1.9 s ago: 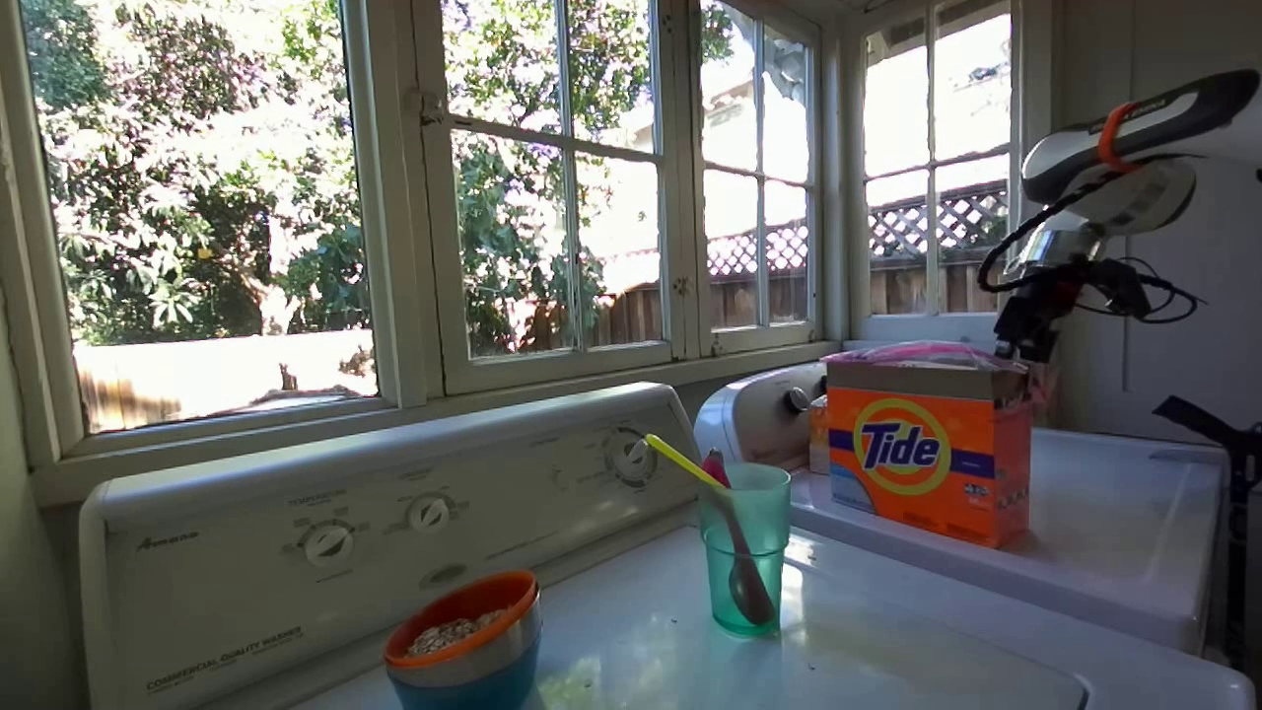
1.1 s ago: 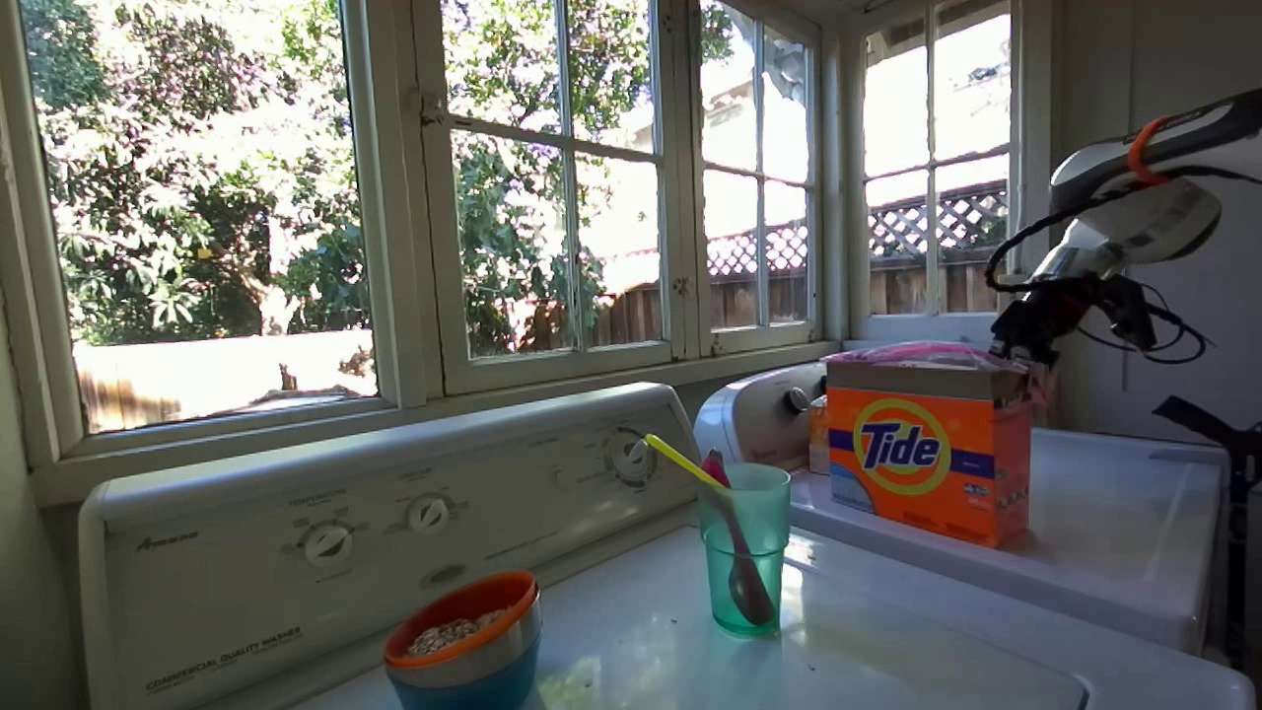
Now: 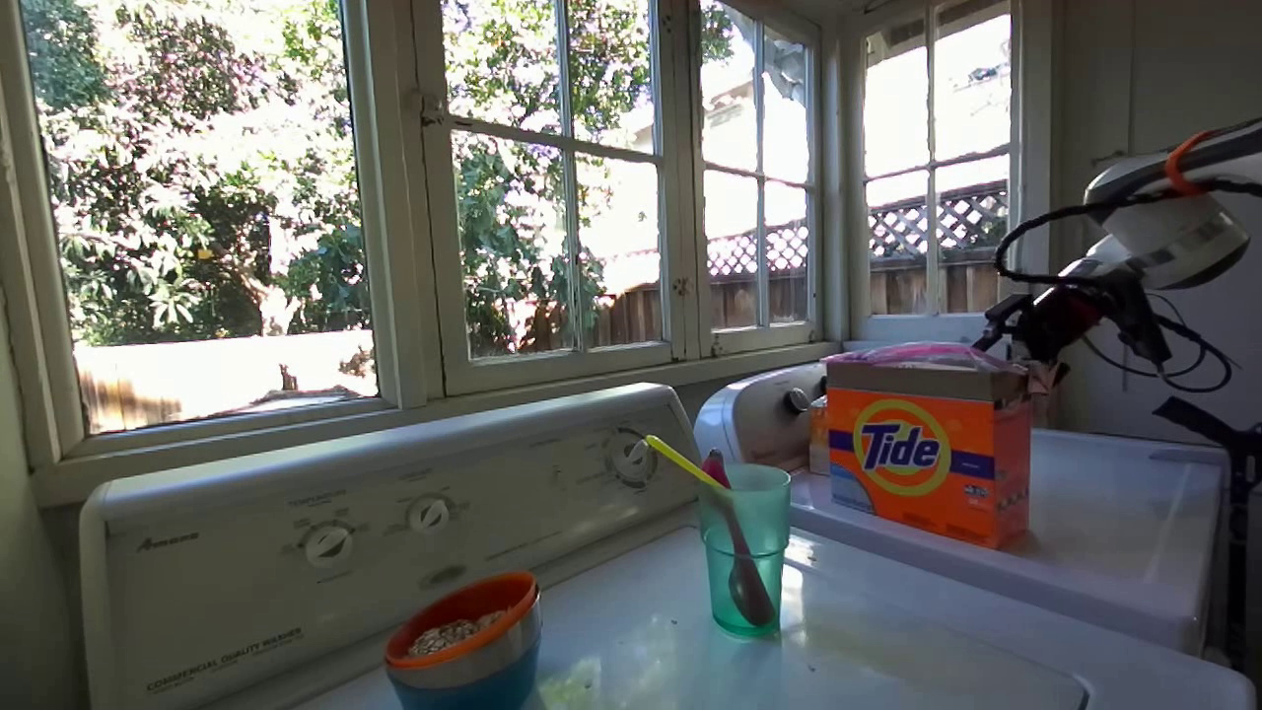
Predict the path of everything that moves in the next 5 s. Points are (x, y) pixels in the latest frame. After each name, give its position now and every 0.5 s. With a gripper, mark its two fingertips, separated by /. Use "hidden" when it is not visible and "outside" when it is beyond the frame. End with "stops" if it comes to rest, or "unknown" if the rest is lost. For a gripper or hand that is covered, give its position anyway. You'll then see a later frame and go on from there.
gripper: (1008, 402)/(982, 358) (1016, 360)/(995, 314) (1009, 347)/(995, 300) (1004, 327)/(1004, 284) (1027, 254)/(1039, 209) (1026, 258)/(1036, 218) (1027, 275)/(1042, 230) (983, 311)/(972, 268) (981, 330)/(957, 293) (1003, 356)/(985, 314) (1010, 358)/(977, 325)

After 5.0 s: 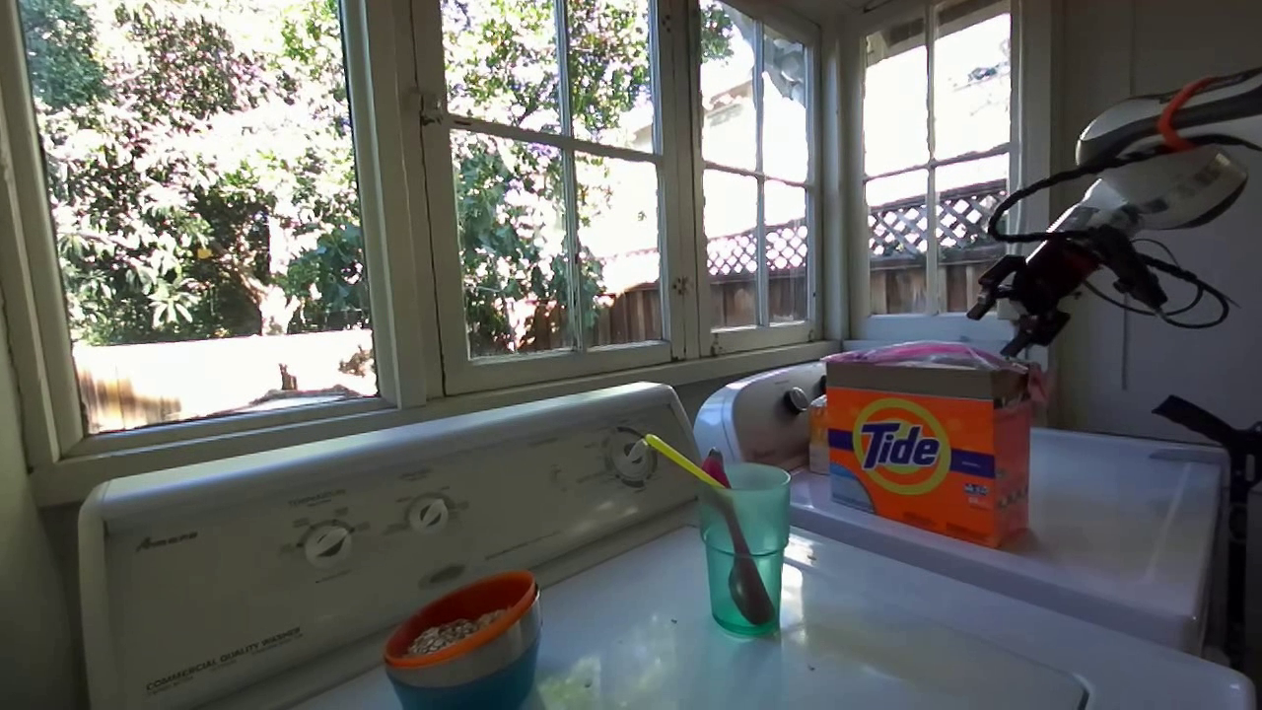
gripper: (1010, 358)/(977, 325) (1018, 372)/(975, 344) (1013, 396)/(969, 367) (1007, 413)/(961, 381) (994, 407)/(950, 367) (998, 381)/(958, 335) (992, 331)/(963, 280) (984, 300)/(962, 245) (977, 280)/(956, 222) (961, 282)/(937, 228) (994, 318)/(955, 280)

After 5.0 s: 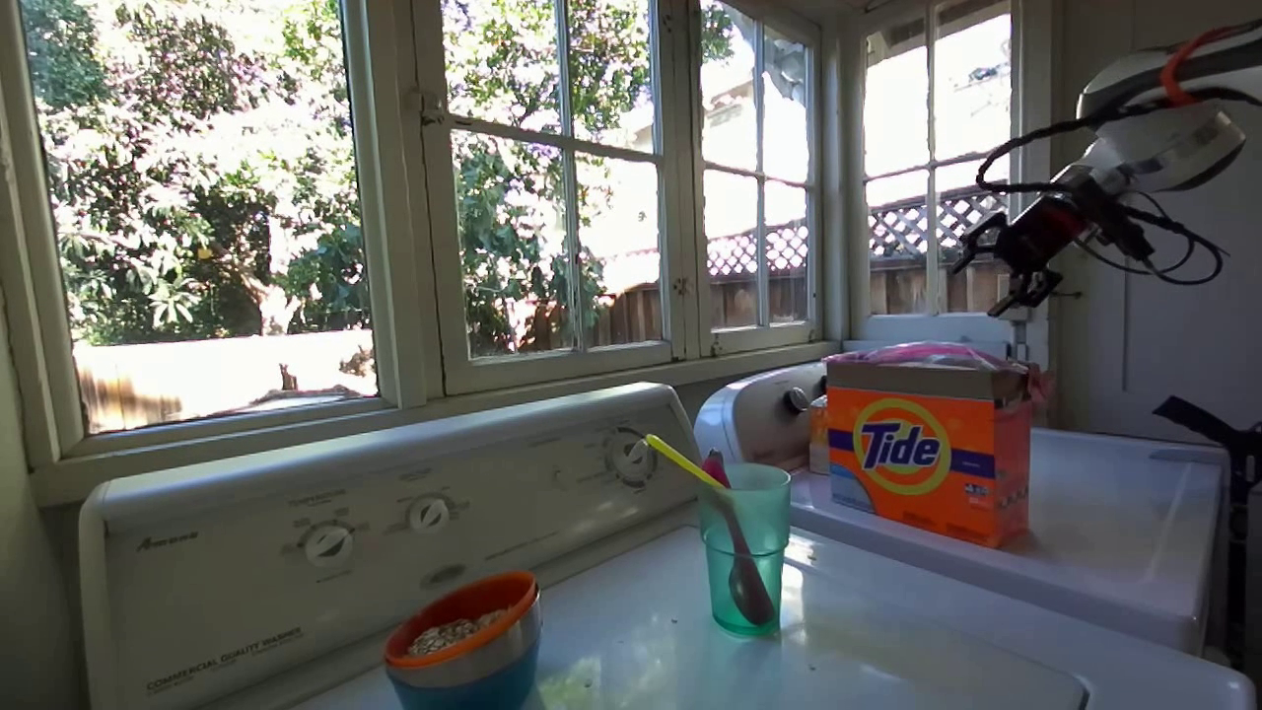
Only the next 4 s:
gripper: (994, 318)/(955, 280) (987, 380)/(949, 344) (984, 397)/(946, 361) (983, 407)/(942, 366) (982, 410)/(940, 365) (992, 362)/(961, 310) (988, 341)/(961, 287) (986, 297)/(963, 241) (958, 282)/(933, 226)

